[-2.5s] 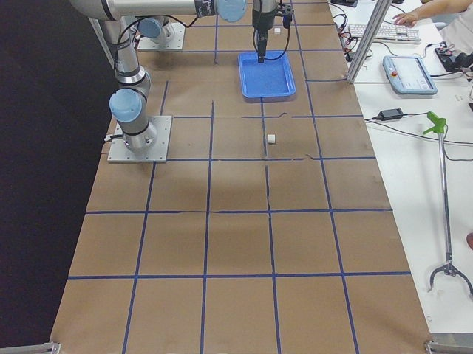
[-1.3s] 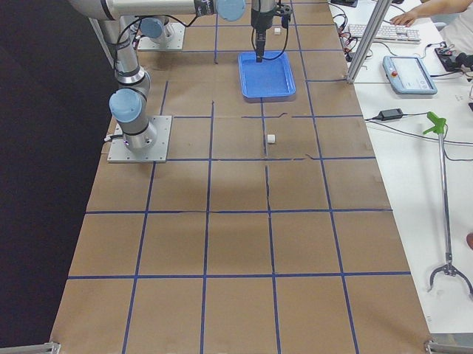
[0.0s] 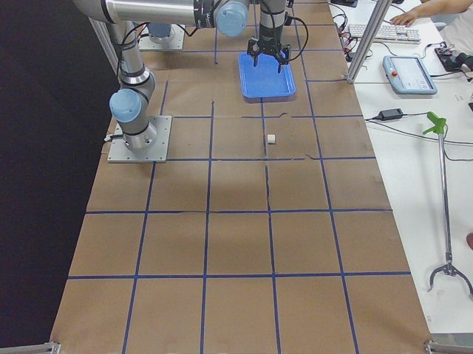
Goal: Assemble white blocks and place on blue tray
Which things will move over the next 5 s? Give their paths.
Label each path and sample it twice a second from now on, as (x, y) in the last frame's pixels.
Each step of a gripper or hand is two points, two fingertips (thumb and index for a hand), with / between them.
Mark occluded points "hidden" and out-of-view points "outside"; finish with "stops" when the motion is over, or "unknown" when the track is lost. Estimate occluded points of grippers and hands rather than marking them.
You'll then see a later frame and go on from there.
small white block: hidden hidden (277, 31) (275, 36) (271, 44) (267, 52) (263, 62) (260, 69) (260, 70) (260, 70) hidden
right gripper (near arm): (255, 66)/(279, 72) (261, 89)/(285, 92) (267, 111)/(291, 112) (268, 123)/(290, 123) (265, 129)/(286, 130) (263, 135)/(282, 136) (263, 138)/(279, 139) (266, 138)/(278, 139) (268, 135)/(276, 137) (268, 127)/(276, 128) (267, 103)/(275, 105)
left gripper (far arm): outside outside (275, 32)/(277, 29) (272, 37)/(275, 35) (268, 45)/(273, 43) (264, 52)/(271, 52) (259, 61)/(266, 61) (255, 67)/(265, 67) (252, 58)/(269, 58) (251, 32)/(270, 32) outside

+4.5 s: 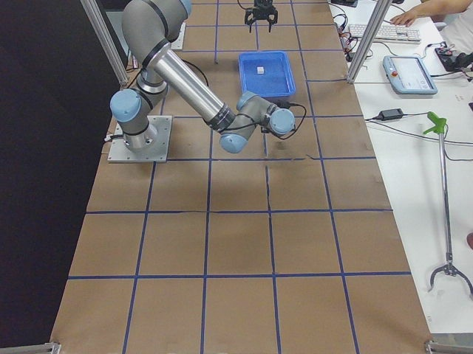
right gripper (near arm): (268, 127)/(276, 128) (267, 103)/(275, 105) (265, 80)/(273, 82) (263, 72)/(270, 73) (261, 72)/(268, 73) stops
human hand: (391, 19)/(390, 24) (393, 17)/(391, 22) (395, 15)/(392, 20) (399, 8)/(398, 13) (404, 2)/(404, 6) (406, 1)/(406, 5) (409, 1)/(409, 4) outside outside outside outside

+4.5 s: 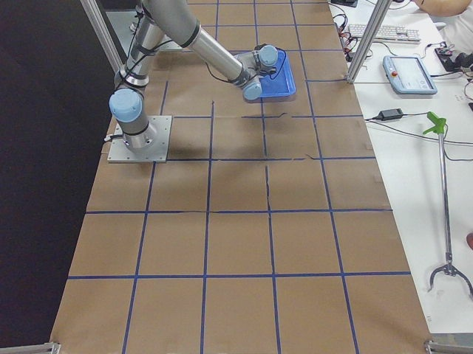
right gripper (near arm): (259, 73)/(266, 74) (259, 73)/(266, 74) (259, 73)/(266, 74) (259, 73)/(266, 74) (259, 73)/(266, 74) (259, 73)/(266, 74) (258, 72)/(269, 74) (256, 70)/(272, 73) (257, 70)/(276, 74) (262, 73)/(282, 78) (262, 69)/(277, 75)

